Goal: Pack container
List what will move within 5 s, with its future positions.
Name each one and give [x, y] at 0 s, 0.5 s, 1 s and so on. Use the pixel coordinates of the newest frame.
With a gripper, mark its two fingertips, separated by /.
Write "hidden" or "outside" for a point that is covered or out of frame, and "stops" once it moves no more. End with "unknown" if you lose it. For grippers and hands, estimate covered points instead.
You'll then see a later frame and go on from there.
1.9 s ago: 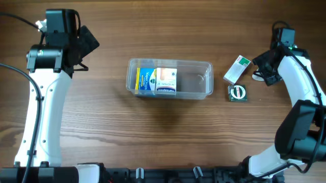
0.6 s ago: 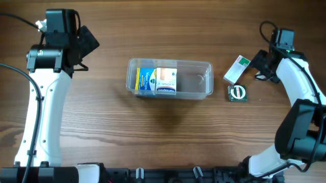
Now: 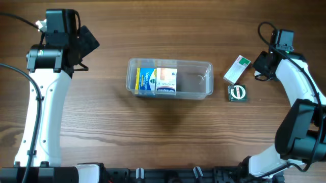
right gripper: [259, 66]/[266, 71] [259, 65]/[267, 71] [235, 69]/[243, 73] [210, 73]/[219, 74] [199, 76]/[208, 77] [198, 79]/[207, 79] stops

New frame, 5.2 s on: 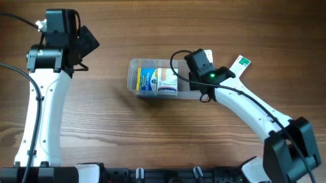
dark green box with white ring: hidden hidden [237, 93] [237, 93] [237, 93] hidden [237, 93] hidden hidden [243, 87] [237, 76]
right gripper: [197, 81]/[210, 80] [216, 78]/[230, 83] [235, 76]/[250, 87] [230, 82]/[249, 88] [229, 88]/[249, 93] [227, 92]/[248, 94] [226, 94]/[248, 95] [226, 94]/[247, 95] [230, 93]/[247, 94] [235, 87]/[251, 89] [228, 77]/[246, 78]

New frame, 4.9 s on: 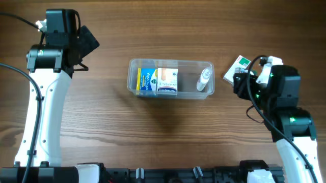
dark green box with white ring: [243, 76] [210, 78] [187, 83] hidden hidden hidden [188, 85] stops
right gripper: [235, 77]/[253, 79] [201, 80]/[219, 79] [179, 84]/[196, 83] [179, 84]/[194, 83] [178, 85]/[194, 84] [176, 85]/[197, 83] [180, 77]/[202, 76] [199, 72]/[218, 77] [217, 67]/[234, 79] [225, 66]/[240, 80] [225, 68]/[240, 80]

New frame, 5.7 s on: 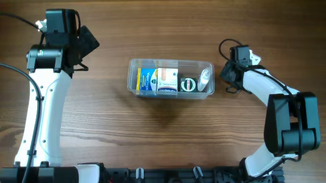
white and green medicine box: hidden hidden [237, 70] [237, 70] [237, 70] [237, 70] [238, 71] [235, 54] hidden hidden hidden
right gripper: [226, 70]/[239, 81] [226, 70]/[241, 79] [225, 71]/[243, 78] [227, 69]/[245, 75] [230, 69]/[245, 73] [230, 69]/[244, 74] [231, 70]/[245, 75] [227, 61]/[244, 62] [203, 69]/[217, 65] [174, 82]/[183, 73] [161, 87]/[168, 75]

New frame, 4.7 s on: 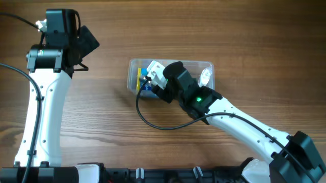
right gripper: [162, 87]/[170, 76] [160, 86]/[167, 74] [159, 86]/[165, 73] [159, 87]/[165, 73] [159, 88]/[165, 74] [160, 88]/[165, 73] [160, 88]/[165, 73] [205, 94]/[211, 85] [255, 119]/[261, 115] [259, 139]/[267, 131] [257, 153]/[271, 132]

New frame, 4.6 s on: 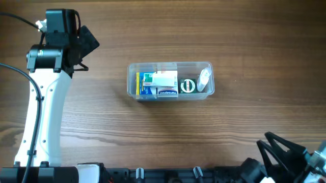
left gripper: [89, 43]/[70, 59] [89, 43]/[70, 59] [89, 43]/[70, 59] [89, 43]/[70, 59] [89, 43]/[70, 59] [89, 43]/[70, 59] [89, 43]/[70, 59] [72, 42]/[50, 62] [50, 51]/[24, 76] [25, 111]/[6, 138] [61, 121]/[38, 138]
right gripper: [258, 142]/[267, 133] [256, 156]/[273, 131] [241, 120]/[247, 111] [219, 105]/[228, 97] [205, 106]/[226, 94] [206, 103]/[233, 93] stops

